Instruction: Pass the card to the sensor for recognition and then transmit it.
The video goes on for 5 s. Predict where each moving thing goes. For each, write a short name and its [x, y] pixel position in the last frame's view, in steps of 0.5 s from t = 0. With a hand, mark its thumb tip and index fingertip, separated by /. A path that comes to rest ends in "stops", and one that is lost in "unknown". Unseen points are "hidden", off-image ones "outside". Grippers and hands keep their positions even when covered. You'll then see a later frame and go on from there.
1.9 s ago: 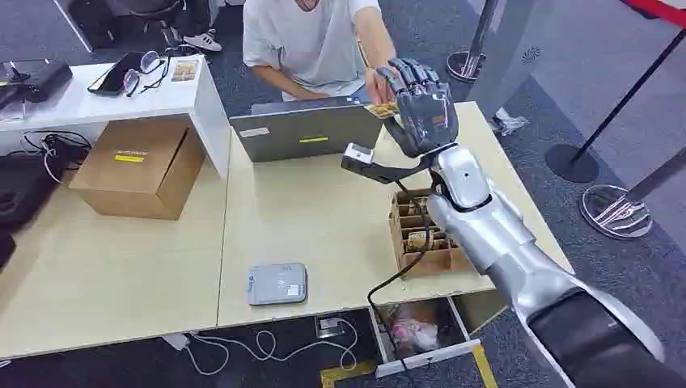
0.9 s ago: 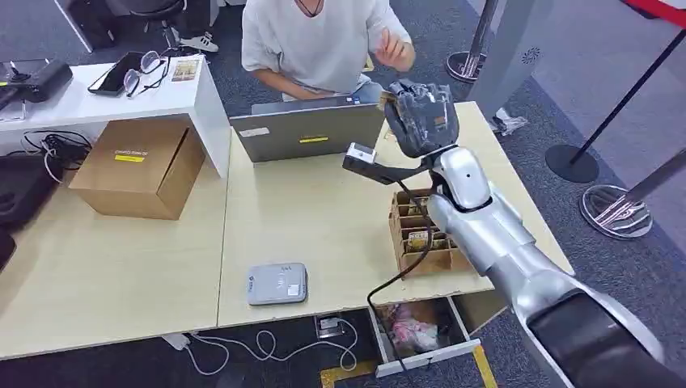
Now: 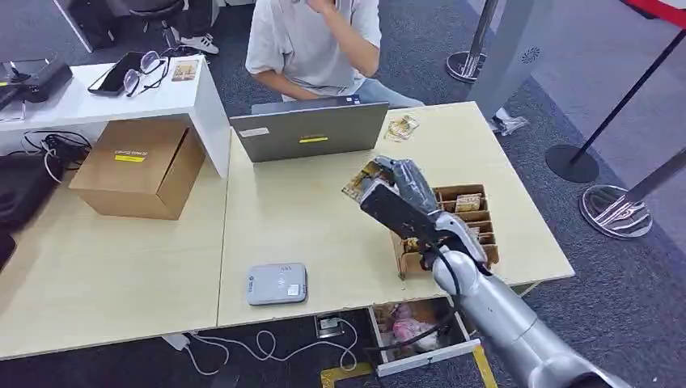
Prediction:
yellow printed card: [362, 181] [334, 212] [323, 220] [278, 271] [271, 287] [294, 286] [302, 284] [293, 284] [287, 284] [288, 281] [289, 275]
robot hand: [370, 182]/[376, 162] [343, 210]/[343, 192] [333, 217]/[330, 199] [288, 261]/[278, 243] [284, 277]/[275, 260] [300, 280]/[296, 262] [307, 280]/[306, 261] [299, 279]/[296, 261] [295, 278]/[290, 262] [294, 275]/[289, 259] [292, 272]/[287, 256]
human hand on the right: [315, 0]/[307, 1] [324, 63]/[320, 75] [322, 73]/[323, 86] [330, 80]/[326, 89] [331, 81]/[327, 91] [337, 85]/[332, 95] [340, 90]/[334, 97] [338, 87]/[331, 95] [337, 81]/[331, 89] [339, 81]/[332, 88] [342, 85]/[334, 90]
human hand on the left: [325, 95]/[332, 101] [345, 91]/[354, 95] [364, 95]/[377, 100] [367, 96]/[380, 100] [369, 97]/[382, 100] [372, 99]/[385, 99] [373, 100]/[386, 99] [356, 96]/[369, 99] [361, 95]/[374, 100] [367, 94]/[381, 101] [360, 93]/[374, 100]

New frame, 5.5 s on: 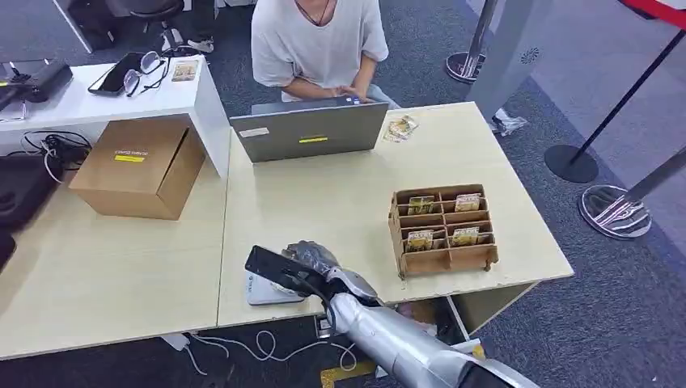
yellow printed card: [289, 269] [272, 219] [294, 143] [334, 96] [358, 66] hidden [399, 38] hidden hidden hidden hidden
small pile of cards: [401, 129] [401, 129] [401, 129] hidden hidden hidden [401, 129] hidden hidden hidden [398, 114]
robot hand: [290, 268]/[285, 252] [278, 221]/[271, 201] [297, 149]/[305, 124] [335, 103]/[339, 82] [353, 78]/[352, 55] [338, 95]/[331, 53] [320, 109]/[321, 45] [324, 111]/[345, 31] [349, 148]/[367, 76] [388, 179]/[395, 113] [441, 197]/[431, 132]
human hand on the right: [344, 88]/[336, 92] [348, 29]/[326, 47] [344, 25]/[320, 64] [353, 46]/[326, 71] [356, 60]/[329, 76] [349, 65]/[324, 78] [371, 57]/[360, 57] [409, 96]/[412, 103] [396, 120]/[395, 133] [388, 120]/[386, 134] [390, 114]/[391, 125]
human hand on the left: [354, 91]/[367, 100] [368, 98]/[382, 101] [328, 95]/[338, 101] [328, 95]/[338, 101] [328, 95]/[338, 101] [328, 95]/[339, 101] [330, 95]/[341, 101] [349, 95]/[362, 101] [362, 96]/[376, 100] stops

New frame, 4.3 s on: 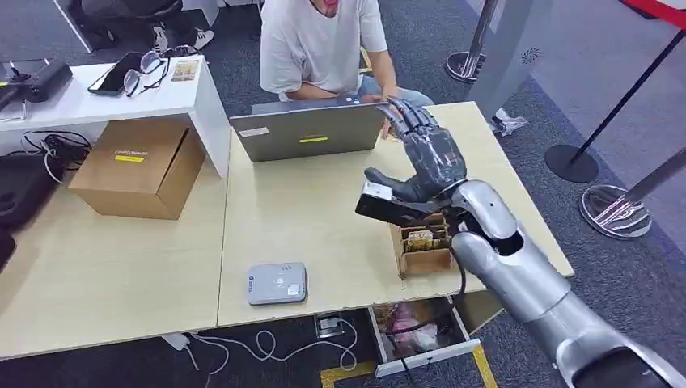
yellow printed card: hidden hidden [403, 101] [402, 107] [403, 113] [403, 115] [405, 112] [419, 117] [408, 109] [391, 98] [393, 96]
small pile of cards: hidden [398, 114] [401, 107] [402, 108] [403, 113] [403, 115] [405, 112] [419, 118] [408, 110] [391, 98] [393, 96]
robot hand: [368, 171]/[381, 106] [420, 190]/[416, 124] [437, 202]/[418, 138] [435, 208]/[406, 149] [437, 216]/[406, 164] [439, 221]/[409, 178] [437, 222]/[409, 181] [436, 222]/[409, 181] [434, 219]/[414, 186] [431, 217]/[420, 193] [426, 214]/[413, 191]
human hand on the right: [387, 122]/[384, 137] [389, 116]/[389, 129] [395, 104]/[398, 113] [397, 103]/[404, 112] [394, 112]/[406, 119] [393, 116]/[406, 121] [396, 111]/[406, 120] [410, 114]/[423, 122] [401, 104]/[413, 111] [386, 91]/[394, 98] [387, 89]/[396, 95]
human hand on the left: [367, 96]/[381, 100] [364, 96]/[377, 100] [365, 96]/[379, 101] [368, 97]/[382, 101] [361, 98]/[374, 101] [358, 98]/[371, 102] [365, 98]/[379, 101] [370, 95]/[384, 98] [374, 91]/[388, 98] [378, 88]/[391, 99] [380, 89]/[392, 99]

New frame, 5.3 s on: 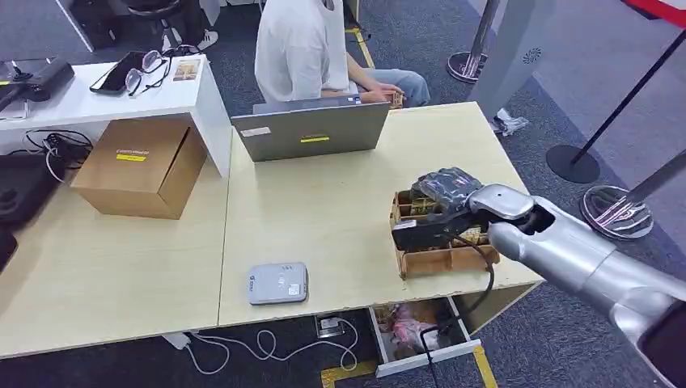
yellow printed card: [396, 100] hidden hidden hidden hidden [414, 98] [413, 132] stops
small pile of cards: [396, 100] hidden hidden hidden hidden [414, 98] [413, 132] stops
robot hand: [424, 212]/[412, 194] [424, 212]/[413, 196] [426, 214]/[416, 199] [426, 218]/[416, 203] [427, 218]/[416, 203] [426, 213]/[415, 197] [426, 206]/[416, 190] [430, 207]/[420, 191] [435, 208]/[425, 191] [438, 209]/[423, 185] [440, 211]/[415, 176]
human hand on the right: [391, 93]/[401, 100] [383, 101]/[396, 107] [378, 100]/[390, 106] [391, 100]/[404, 106] [405, 84]/[409, 95] [416, 89]/[416, 103] [400, 132]/[414, 139] [399, 130]/[416, 140] stops

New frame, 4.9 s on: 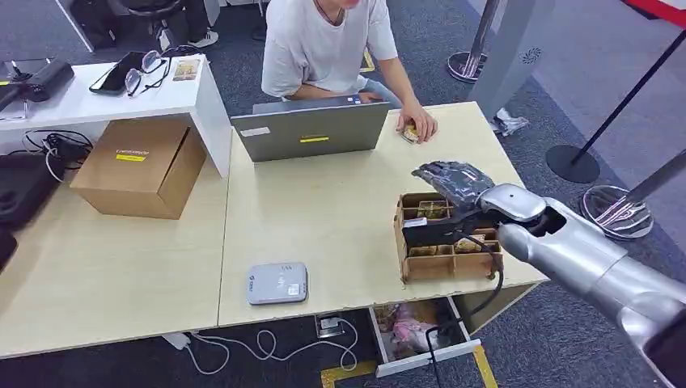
wooden card organizer: [447, 236] [447, 236] [447, 236] [447, 236] [448, 237] [450, 240] [452, 242] [453, 246] [453, 249] [451, 246] [449, 239]
robot hand: [441, 211]/[413, 173] [439, 211]/[422, 188] [438, 213]/[421, 190] [438, 215]/[421, 191] [439, 216]/[422, 193] [439, 216]/[425, 196] [439, 217]/[427, 199] [439, 217]/[429, 202] [437, 216]/[430, 203] [434, 206]/[428, 193] [430, 192]/[424, 178]
human hand on the right: [399, 128]/[420, 140] [399, 128]/[420, 140] [399, 128]/[420, 140] [399, 128]/[420, 140] [399, 128]/[420, 140] [399, 128]/[420, 140] [399, 127]/[421, 140] [402, 126]/[424, 142] [415, 142]/[439, 152] [426, 162]/[447, 168] [430, 177]/[444, 184]

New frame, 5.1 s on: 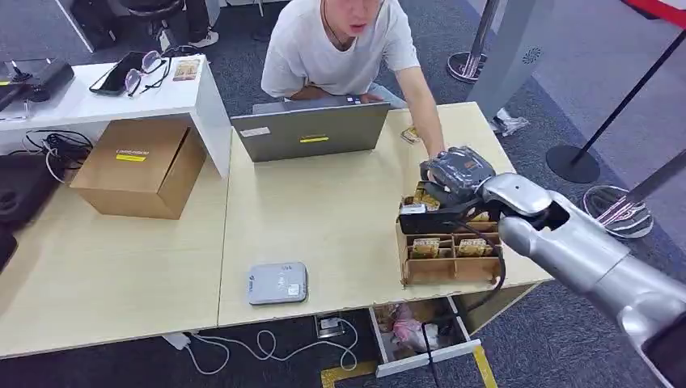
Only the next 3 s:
yellow printed card: [427, 198] [423, 177] [420, 159] [410, 122] [400, 93] [383, 80] [370, 70]
robot hand: [429, 189]/[423, 175] [427, 168]/[421, 155] [422, 148]/[415, 140] [413, 109]/[406, 98] [401, 86]/[395, 69] [389, 79]/[384, 62] [381, 74]/[376, 57]
human hand on the right: [431, 180]/[444, 188] [438, 128]/[456, 125] [419, 58]/[409, 93] [416, 56]/[398, 104] [406, 51]/[375, 104] [385, 62]/[361, 90] [369, 71]/[349, 78]
human hand on the left: [369, 95]/[382, 101] [366, 94]/[378, 100] [345, 83]/[347, 92] [331, 87]/[332, 95] [327, 89]/[325, 98] stops

